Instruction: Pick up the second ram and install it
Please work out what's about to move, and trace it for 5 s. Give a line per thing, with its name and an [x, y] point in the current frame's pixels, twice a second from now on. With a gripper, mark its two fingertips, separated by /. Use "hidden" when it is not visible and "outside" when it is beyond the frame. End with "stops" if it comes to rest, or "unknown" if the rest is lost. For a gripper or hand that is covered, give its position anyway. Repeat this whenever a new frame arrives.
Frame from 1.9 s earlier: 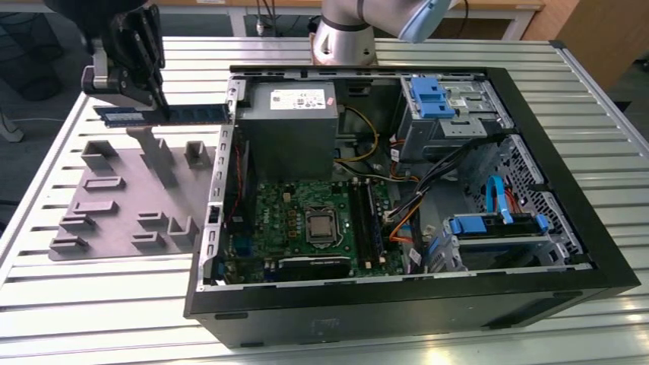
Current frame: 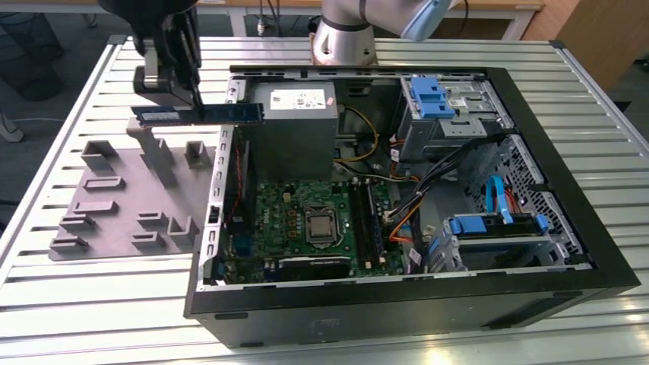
blue RAM stick: [198, 115] [207, 114] [216, 114] [225, 114] [236, 114] [246, 114] [255, 114] [263, 113] [270, 113] [278, 113] [287, 113]
gripper: [197, 125]/[197, 128] [207, 125]/[206, 128] [215, 125]/[215, 128] [224, 125]/[223, 127] [232, 125]/[232, 127] [241, 125]/[241, 127] [249, 124]/[249, 127] [257, 124]/[257, 127] [266, 124]/[266, 127] [274, 124]/[274, 126] [283, 124]/[283, 126]

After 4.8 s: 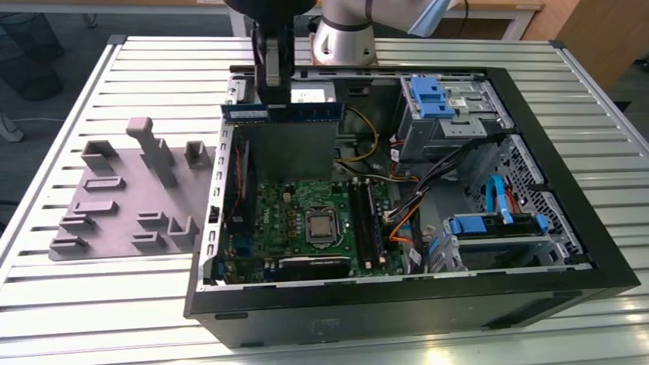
blue RAM stick: [283, 113] [294, 113] [303, 113] [312, 113] [321, 112] [329, 112] [338, 112] [347, 112] [357, 112] [368, 112] [375, 112]
gripper: [279, 124]/[279, 126] [288, 124]/[288, 126] [297, 123]/[297, 126] [305, 123]/[305, 126] [314, 123]/[314, 126] [322, 123]/[322, 125] [331, 123]/[331, 125] [339, 123]/[340, 125] [348, 122]/[348, 125] [358, 122]/[358, 125] [370, 122]/[370, 124]

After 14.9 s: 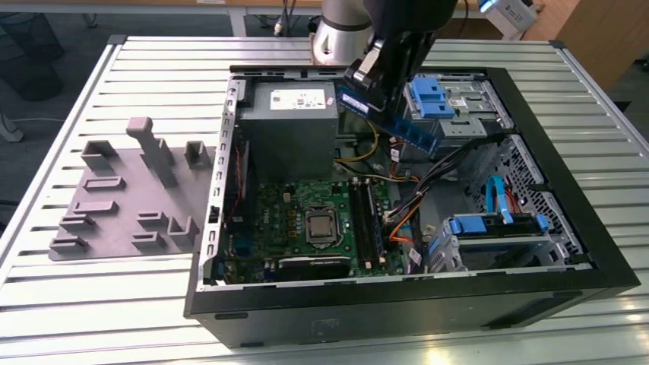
blue RAM stick: [386, 120] [386, 121] [386, 122] [386, 123] [386, 124] [385, 125] [385, 126] [385, 126] [384, 128] [384, 130] [383, 134]

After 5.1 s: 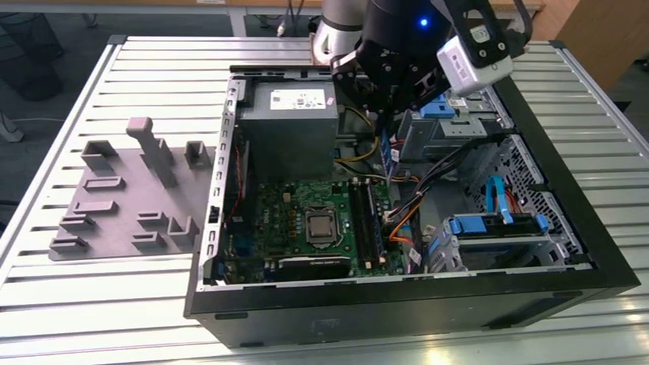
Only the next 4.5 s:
blue RAM stick: [383, 135] [383, 141] [382, 146] [381, 153] [380, 158] [379, 164] [378, 170] [377, 175] [376, 179] [376, 181]
gripper: [380, 137]/[377, 137] [380, 142]/[377, 142] [379, 146]/[376, 146] [378, 149]/[375, 149] [377, 154]/[374, 154] [376, 158]/[373, 158] [375, 162]/[372, 162] [374, 166]/[371, 166] stops

